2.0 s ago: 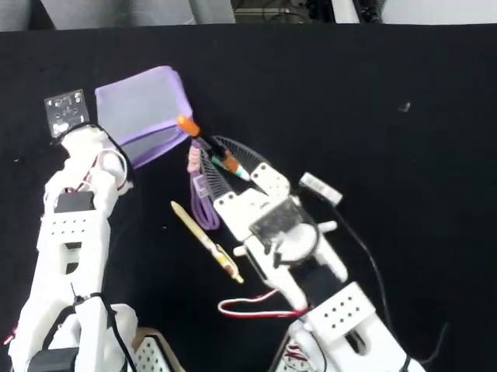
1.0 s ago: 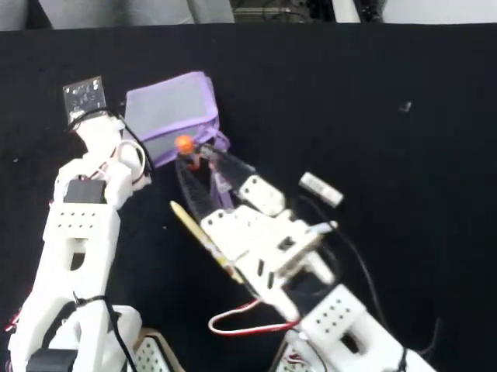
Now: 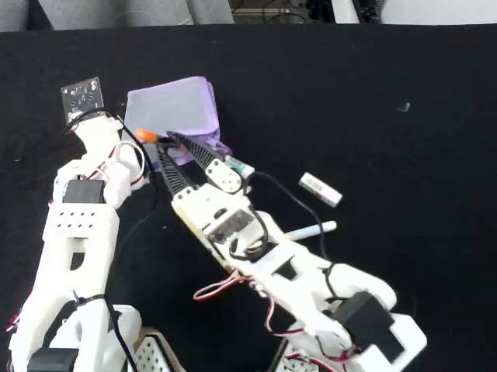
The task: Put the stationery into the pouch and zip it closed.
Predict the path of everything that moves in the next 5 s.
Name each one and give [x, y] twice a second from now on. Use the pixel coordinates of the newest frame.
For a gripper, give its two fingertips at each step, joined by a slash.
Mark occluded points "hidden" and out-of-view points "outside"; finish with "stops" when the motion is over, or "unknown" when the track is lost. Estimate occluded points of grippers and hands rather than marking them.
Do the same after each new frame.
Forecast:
purple mesh zipper pouch: [171, 123] [165, 124] [133, 119] [108, 117] [91, 117] [77, 118] [77, 118] [77, 118] [78, 117] [106, 119] [133, 120]
orange and black pen: [162, 143] [147, 137] [111, 123] [83, 118] [64, 120] [48, 122] [48, 122] [48, 122] [50, 122] hidden hidden
yellow pen: [207, 242] [207, 242] [207, 242] [207, 242] [207, 242] [207, 242] [202, 243] [215, 230] [233, 208] [221, 192] [208, 177]
left gripper: [130, 156]/[135, 153] [125, 156]/[130, 153] [98, 155]/[103, 152] [77, 154]/[81, 151] [62, 152]/[67, 149] [50, 151]/[55, 147] [50, 151]/[55, 147] [51, 151]/[56, 147] [54, 150]/[58, 146] [77, 150]/[81, 146] [100, 149]/[104, 145]
right gripper: [156, 143]/[167, 132] [166, 147]/[190, 123] [165, 159]/[190, 128] [171, 182]/[195, 152] [182, 209]/[208, 185] [189, 237]/[214, 217] [186, 234]/[202, 223] [204, 222]/[213, 215] [210, 184]/[219, 177] [201, 177]/[212, 168] [192, 170]/[205, 159]

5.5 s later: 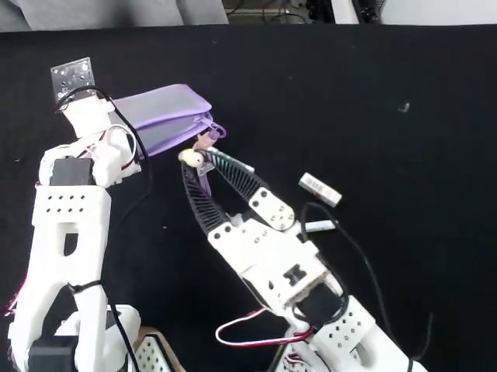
purple mesh zipper pouch: [160, 122] [160, 121] [160, 121] [160, 119] [160, 119] [149, 120] [130, 120] [109, 121] stops
yellow pen: [196, 161] [176, 151] [157, 141] [158, 139] [152, 119] [143, 118] [120, 119] [95, 121] stops
left gripper: [123, 149]/[127, 145] [123, 149]/[127, 145] [123, 149]/[127, 145] [123, 148]/[127, 144] [124, 148]/[128, 144] [112, 149]/[116, 146] [94, 152]/[98, 148] [76, 154]/[80, 150] stops
right gripper: [183, 163]/[197, 150] [165, 154]/[177, 140] [146, 145]/[157, 129] [148, 143]/[162, 127] [160, 155]/[175, 133] [178, 183]/[193, 159] [211, 213]/[221, 187] [250, 237]/[253, 210] [262, 243]/[264, 218] [262, 242]/[264, 221] [262, 240]/[263, 228]

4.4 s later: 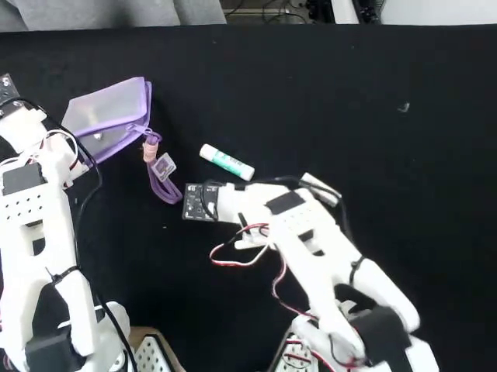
purple mesh zipper pouch: [107, 121] [107, 121] [107, 121] [113, 122] [118, 123] [145, 123] [158, 125] [166, 126] [167, 126] [164, 126] [156, 127]
yellow pen: [93, 121] [93, 121] [93, 121] [100, 123] [107, 126] [132, 128] [145, 130] [153, 131] [153, 131] [150, 131] [142, 130]
cream pen with light blue cap: [286, 229] [287, 231] hidden hidden [280, 167] [270, 154] [225, 156] [194, 159] [176, 158] [155, 151] [142, 143]
left gripper: [75, 154]/[78, 150] [75, 154]/[78, 150] [75, 154]/[78, 150] [83, 155]/[87, 151] [92, 156]/[96, 152] [116, 157]/[120, 153] [127, 158]/[131, 154] [134, 159]/[138, 155] [134, 159]/[138, 155] [130, 158]/[134, 155] [118, 157]/[122, 153]
right gripper: [262, 243]/[264, 219] [262, 242]/[264, 229] [259, 232]/[260, 223] [253, 198]/[259, 186] [248, 164]/[257, 149] [230, 135]/[244, 121] [196, 159]/[210, 142] [176, 175]/[189, 157] [160, 173]/[174, 154] [149, 167]/[162, 146] [158, 160]/[172, 143]

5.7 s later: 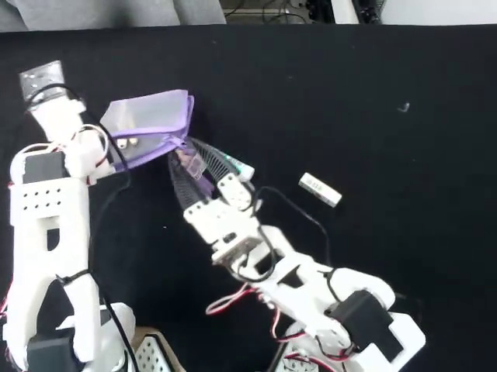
purple mesh zipper pouch: [146, 129] [128, 125] [115, 122] [101, 123] [81, 125] [83, 124] [104, 124] [147, 131] [162, 134] stops
yellow pen: [132, 129] [115, 127] [102, 126] [88, 127] [66, 129] [69, 129] [91, 129] [128, 135] [145, 139] stops
cream pen with light blue cap: [123, 131] [106, 129] [93, 128] [78, 130] [56, 134] [59, 134] [82, 134] [121, 139] [137, 143] stops
green and white glue stick: [227, 162] [227, 162] [227, 162] [227, 162] hidden hidden hidden [236, 98] [217, 100] [184, 120] [168, 129]
left gripper: [102, 156]/[106, 152] [86, 155]/[90, 151] [77, 154]/[81, 150] [64, 156]/[68, 152] [46, 159]/[50, 155] [50, 158]/[54, 154] [73, 153]/[77, 149] [109, 151]/[113, 147] [124, 153]/[128, 149] stops
right gripper: [170, 152]/[187, 137] [205, 136]/[225, 121] [221, 150]/[245, 132] [225, 168]/[244, 148] [225, 170]/[239, 153] [223, 157]/[235, 144] [228, 131]/[241, 118] [223, 97]/[240, 82] [202, 104]/[226, 86] [169, 123]/[188, 103] [154, 131]/[171, 113]

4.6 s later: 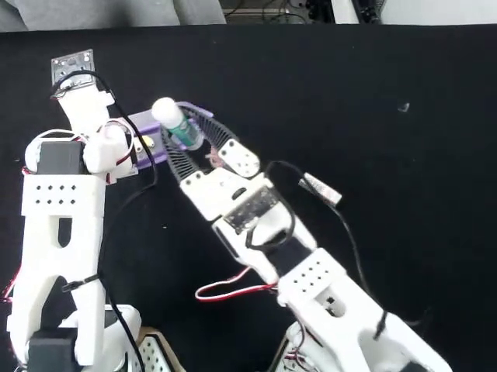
purple mesh zipper pouch: [165, 134] [165, 134] [166, 134] [163, 132] [159, 129] [160, 129] [155, 130] [145, 135] [93, 133] [80, 134] [66, 135]
yellow pen: [146, 139] [146, 139] [146, 139] [144, 137] [140, 135] [141, 136] [138, 136] [132, 138] [78, 139] [62, 142] [46, 144]
cream pen with light blue cap: [138, 143] [138, 143] [139, 143] [136, 141] [133, 139] [134, 140] [130, 138] [122, 138] [69, 141] [52, 144] [36, 146]
green and white glue stick: [178, 124] [165, 130] [170, 139] [174, 146] [176, 150] [177, 152] hidden [228, 224] [228, 224] [224, 231] [220, 237]
left gripper: [124, 153]/[128, 149] [125, 153]/[129, 149] [125, 153]/[129, 149] [123, 151]/[127, 148] [121, 150]/[125, 146] [122, 150]/[126, 146] [114, 150]/[118, 146] [96, 150]/[99, 146] [51, 153]/[55, 150] [37, 155]/[41, 151] [23, 157]/[27, 152]
right gripper: [162, 126]/[181, 107] [151, 133]/[169, 114] [160, 148]/[181, 123] [161, 149]/[185, 122] [156, 139]/[181, 114] [156, 140]/[181, 113] [168, 132]/[193, 107] [202, 119]/[230, 102] [222, 154]/[250, 136] [214, 191]/[240, 172] [206, 229]/[230, 208]

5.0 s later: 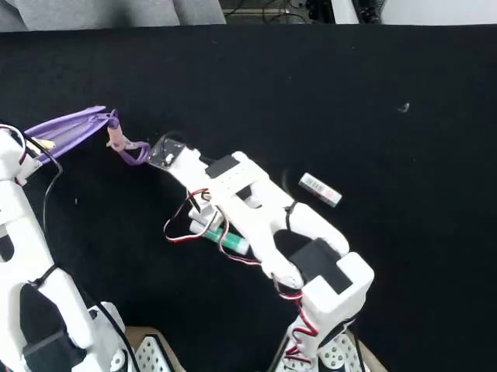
purple mesh zipper pouch: [66, 135] [66, 135] [66, 135] [66, 135] [109, 133] [152, 130] [195, 128] [198, 128] [198, 128] [197, 127] [204, 133]
yellow pen: [46, 144] [46, 144] [46, 144] [46, 144] hidden hidden hidden hidden hidden hidden [181, 141]
green and white glue stick: [220, 237] [219, 239] hidden [236, 229] [232, 189] [229, 149] [225, 109] [218, 105] [217, 106] [217, 107] [216, 115]
left gripper: [23, 157]/[27, 152] [23, 157]/[27, 152] [23, 157]/[27, 152] [23, 157]/[27, 152] [69, 153]/[73, 149] [115, 149]/[119, 145] [161, 146]/[165, 142] [163, 146]/[167, 142] [163, 145]/[167, 141] [164, 143]/[168, 139] [168, 145]/[171, 141]
right gripper: [206, 229]/[230, 208] [204, 235]/[225, 216] [206, 244]/[219, 229] [215, 228]/[228, 213] [213, 183]/[229, 169] [210, 139]/[230, 125] [207, 95]/[231, 81] [196, 87]/[218, 74] [199, 89]/[222, 76] [202, 92]/[226, 81] [201, 103]/[228, 92]

